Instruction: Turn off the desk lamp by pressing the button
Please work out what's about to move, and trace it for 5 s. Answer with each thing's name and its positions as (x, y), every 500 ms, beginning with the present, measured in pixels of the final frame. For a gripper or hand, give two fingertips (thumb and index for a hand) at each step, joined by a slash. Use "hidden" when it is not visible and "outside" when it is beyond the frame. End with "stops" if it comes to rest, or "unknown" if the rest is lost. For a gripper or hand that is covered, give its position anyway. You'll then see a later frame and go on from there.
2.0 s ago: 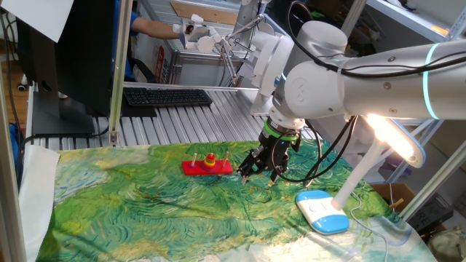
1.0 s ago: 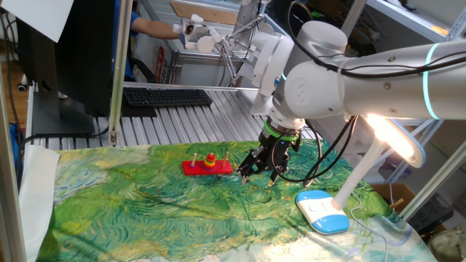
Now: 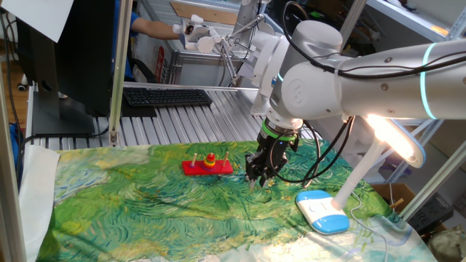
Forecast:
black two-finger robot gripper: (250, 190)/(261, 190) (251, 190)/(260, 190) (252, 190)/(259, 190) (252, 191)/(259, 191) (249, 189)/(267, 190) (250, 189)/(277, 188) (252, 193)/(280, 191) stops
human hand: (191, 28)/(196, 25) (191, 29)/(196, 26) (191, 29)/(196, 26) (191, 29)/(196, 26) (192, 30)/(197, 27) (196, 32)/(200, 28) (198, 35)/(202, 31) (198, 35)/(202, 31) (198, 33)/(202, 30) (193, 25)/(197, 21) (188, 16)/(192, 12)

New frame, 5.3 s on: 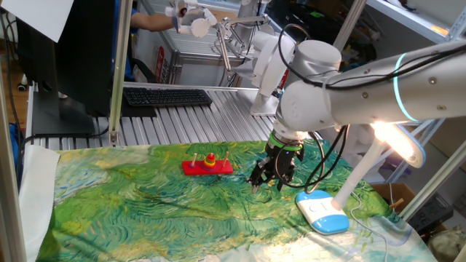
black two-finger robot gripper: (253, 194)/(278, 194) (253, 194)/(279, 193) (254, 194)/(281, 191) (262, 194)/(289, 191) (270, 196)/(297, 192) (271, 197)/(298, 193) (272, 197)/(296, 192) (273, 197)/(295, 192) (273, 196)/(295, 192) stops
human hand: (185, 11)/(189, 7) (186, 12)/(190, 8) (188, 14)/(193, 10) (195, 18)/(199, 15) (199, 21)/(205, 17) (199, 21)/(205, 18) (199, 22)/(205, 18) (198, 19)/(204, 16) (197, 15)/(202, 12) (195, 11)/(200, 8) (197, 10)/(202, 7)

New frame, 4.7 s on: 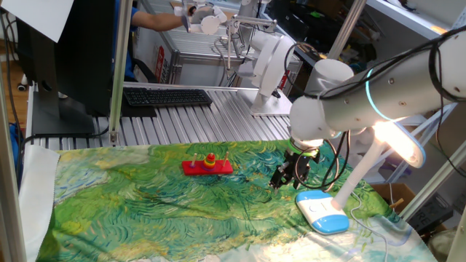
black two-finger robot gripper: (274, 196)/(295, 192) (278, 194)/(298, 190) (279, 195)/(299, 192) (279, 199)/(299, 198) (281, 205)/(302, 202) stops

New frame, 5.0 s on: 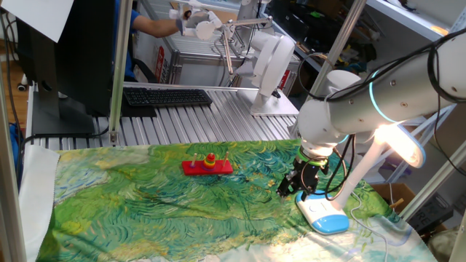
black two-finger robot gripper: (282, 204)/(302, 203) (283, 204)/(300, 204) (284, 203)/(299, 204) (285, 203)/(299, 204) (283, 205)/(298, 205) (283, 206)/(298, 205) (285, 206)/(300, 205) (285, 207)/(301, 205) (292, 206)/(309, 203) (296, 206)/(312, 204) (296, 213)/(312, 211)
human hand: (190, 13)/(195, 10) (184, 11)/(189, 8) (181, 7)/(186, 4) (184, 8)/(189, 5) (187, 8)/(192, 5) (189, 8)/(194, 5) (190, 8)/(195, 5) (191, 8)/(196, 5) (194, 9)/(199, 6) (197, 12)/(202, 9) (197, 16)/(202, 12)

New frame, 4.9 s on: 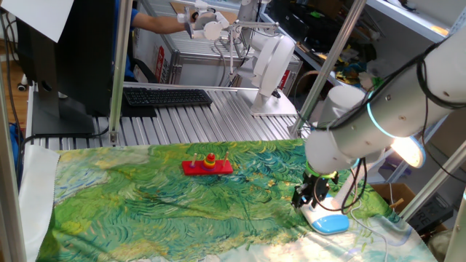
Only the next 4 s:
black two-finger robot gripper: (296, 213)/(312, 211) (297, 214)/(313, 211) (296, 213)/(313, 211) (293, 214)/(312, 211) (291, 213)/(311, 211) (291, 213)/(311, 210) (287, 206)/(305, 205) (285, 204)/(298, 205) (289, 202)/(295, 203)
human hand: (197, 16)/(202, 12) (197, 16)/(202, 12) (197, 16)/(202, 12) (196, 16)/(201, 12) (194, 14)/(199, 11) (194, 14)/(199, 11) (191, 9)/(196, 6) stops

